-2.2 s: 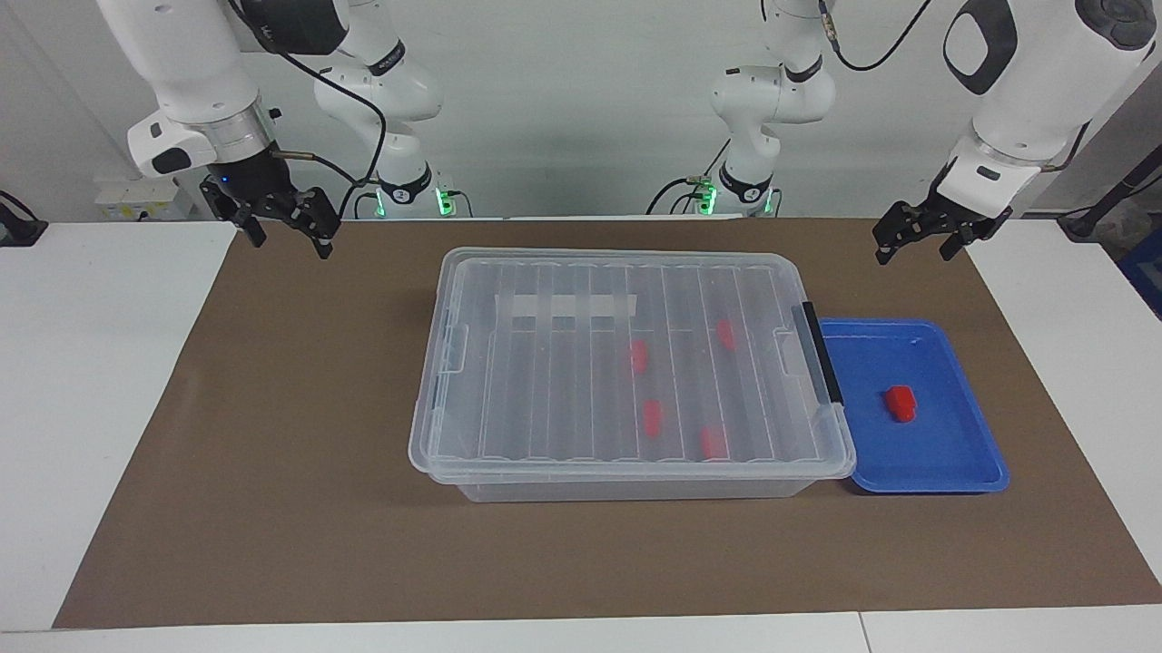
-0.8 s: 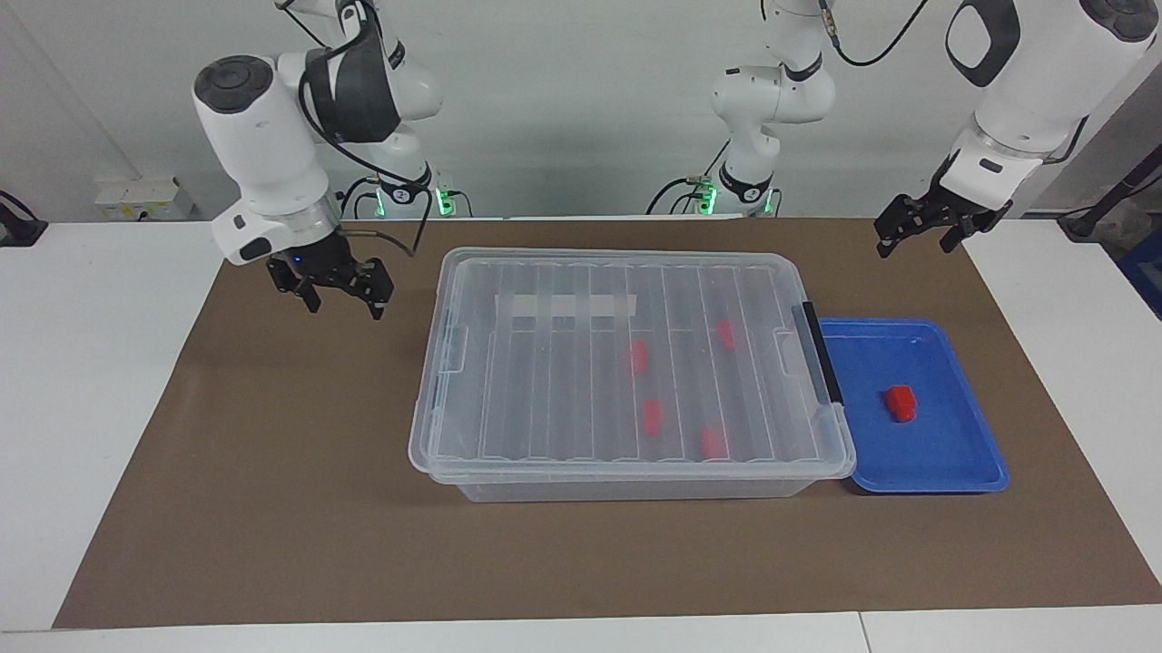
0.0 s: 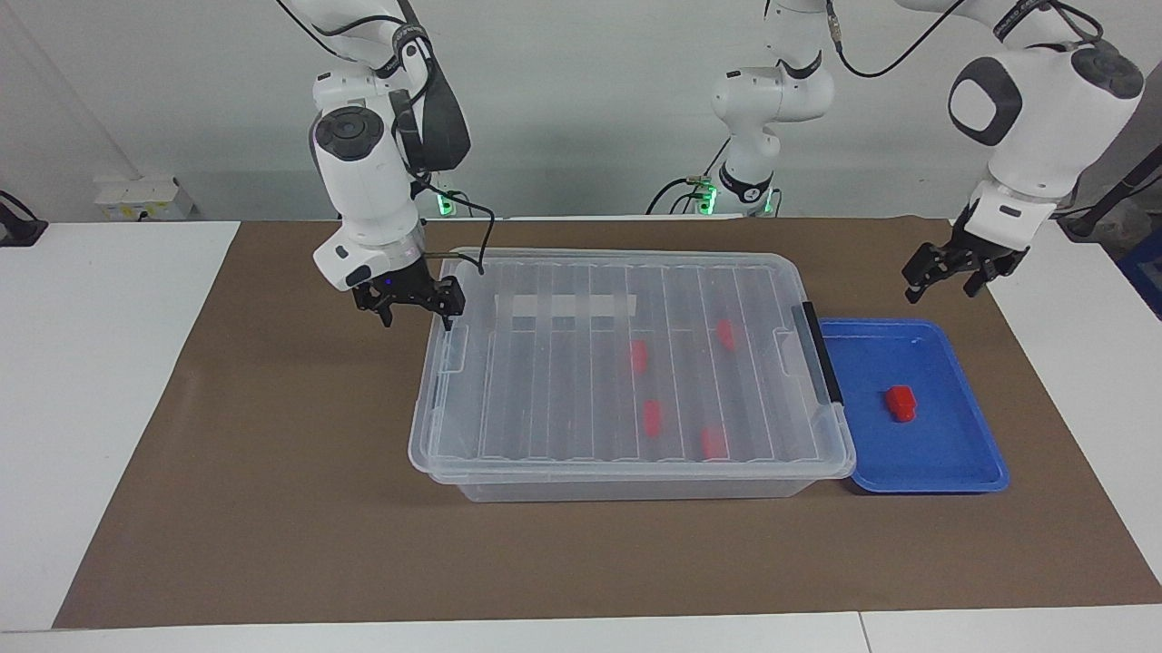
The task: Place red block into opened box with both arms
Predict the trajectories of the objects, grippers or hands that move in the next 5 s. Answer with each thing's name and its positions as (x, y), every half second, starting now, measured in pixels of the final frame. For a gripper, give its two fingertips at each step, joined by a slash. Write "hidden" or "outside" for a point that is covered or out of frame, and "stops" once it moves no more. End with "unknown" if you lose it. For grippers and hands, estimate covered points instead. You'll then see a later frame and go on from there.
clear plastic box lid: (628, 357) (599, 357) (536, 357) (507, 355) (501, 355) (497, 355) (483, 355) stops
red block: (901, 403) (901, 403) (901, 403) (901, 403) (901, 403) (902, 398) (911, 371) (833, 363) (733, 361) (725, 363) (714, 376)
robot's left gripper: (905, 331)/(958, 325) (884, 377)/(933, 373) (871, 392)/(918, 390) (886, 400)/(917, 399) (886, 401)/(911, 401) (891, 397)/(910, 396) (901, 368)/(917, 365) (828, 367)/(838, 357) (727, 363)/(740, 354) (715, 365)/(731, 359) (700, 383)/(715, 378)
robot's right gripper: (391, 321)/(446, 325) (365, 318)/(420, 322) (298, 321)/(355, 318) (268, 323)/(325, 316) (267, 323)/(325, 316) (260, 322)/(318, 316) (249, 321)/(307, 315) (242, 321)/(300, 315) (223, 313)/(285, 311) (261, 289)/(322, 294) (260, 264)/(323, 273)

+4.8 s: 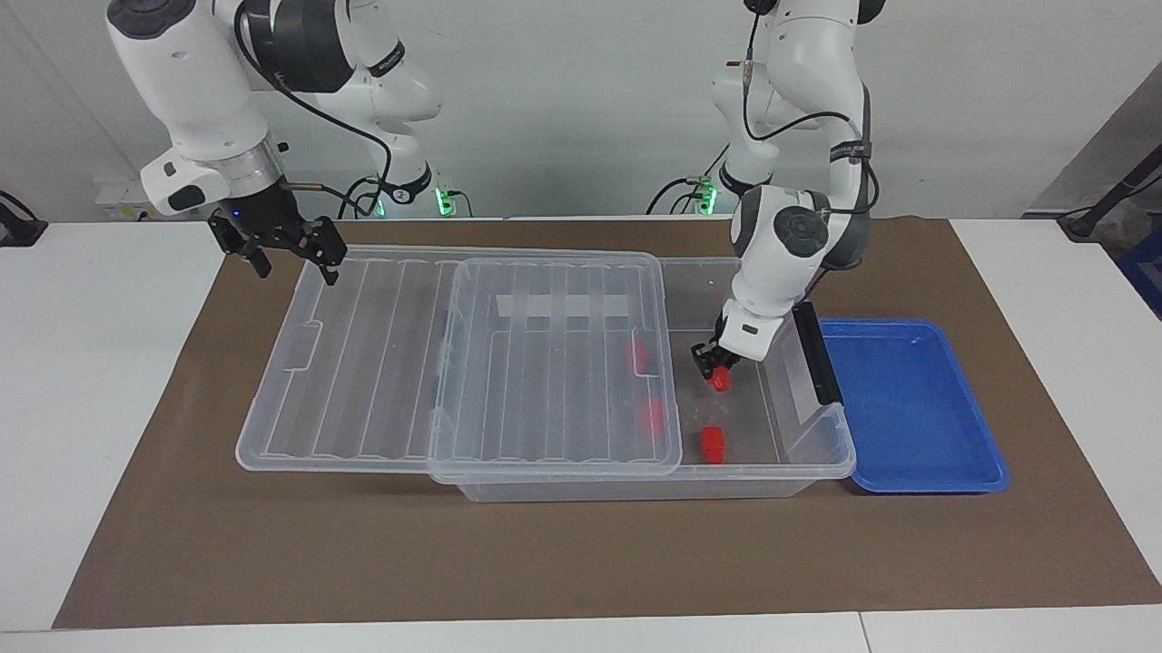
clear plastic box lid: (476, 355) (476, 355) (476, 355) (476, 355) (476, 355) (476, 355) (480, 355) (507, 356) (566, 357) (605, 357) (616, 357)
robot's left gripper: (705, 379)/(720, 374) (697, 383)/(716, 377) (723, 350)/(769, 335) (839, 280)/(892, 272) (933, 223)/(990, 222) (908, 242)/(964, 242) (902, 260)/(960, 261) (902, 270)/(963, 275) (902, 268)/(963, 274) (919, 258)/(981, 261) (913, 256)/(976, 259)
robot's right gripper: (265, 267)/(328, 275) (256, 258)/(320, 267) (249, 254)/(312, 264) (254, 263)/(292, 271) (227, 304)/(228, 305) (231, 333)/(231, 333) (253, 350)/(254, 350) (302, 352)/(303, 352) (363, 348)/(364, 348) (402, 341)/(402, 341) (415, 337)/(415, 337)

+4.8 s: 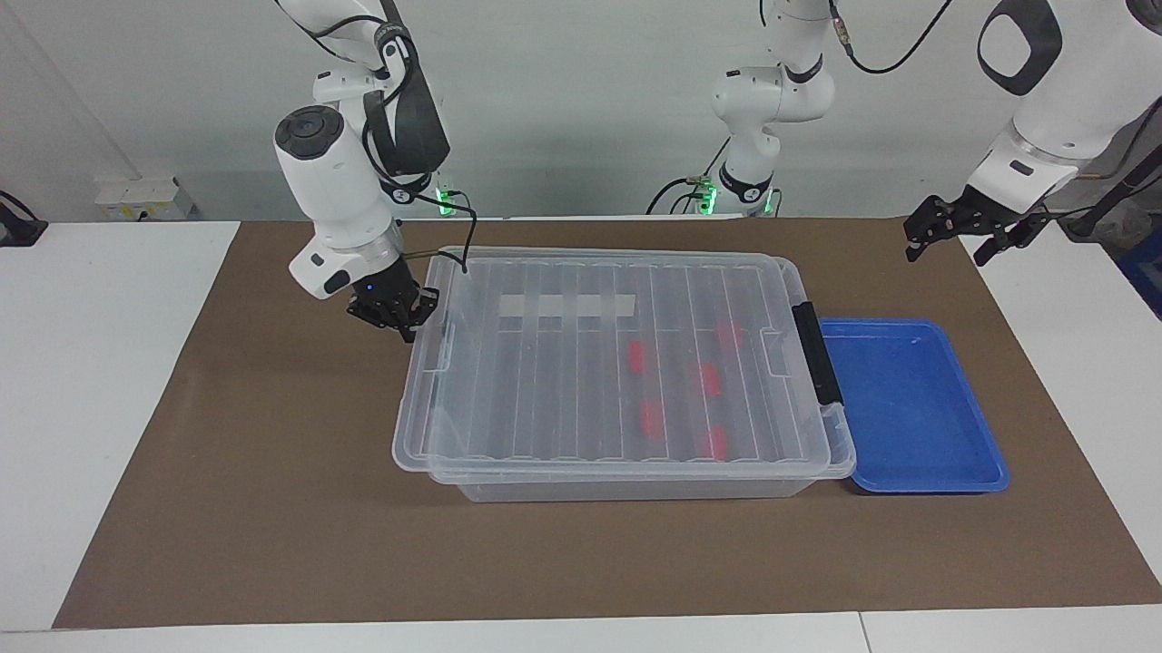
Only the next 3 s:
robot's left gripper: (915, 256)/(978, 259) (901, 256)/(964, 261) (905, 255)/(968, 259) (907, 254)/(970, 258) (899, 254)/(963, 259) (870, 252)/(935, 260) (865, 252)/(929, 261)
robot's right gripper: (410, 338)/(410, 338) (419, 336)/(420, 336) (419, 336)/(420, 336) (413, 332)/(415, 332) (327, 308)/(372, 314) (244, 267)/(302, 281) (239, 245)/(299, 260)

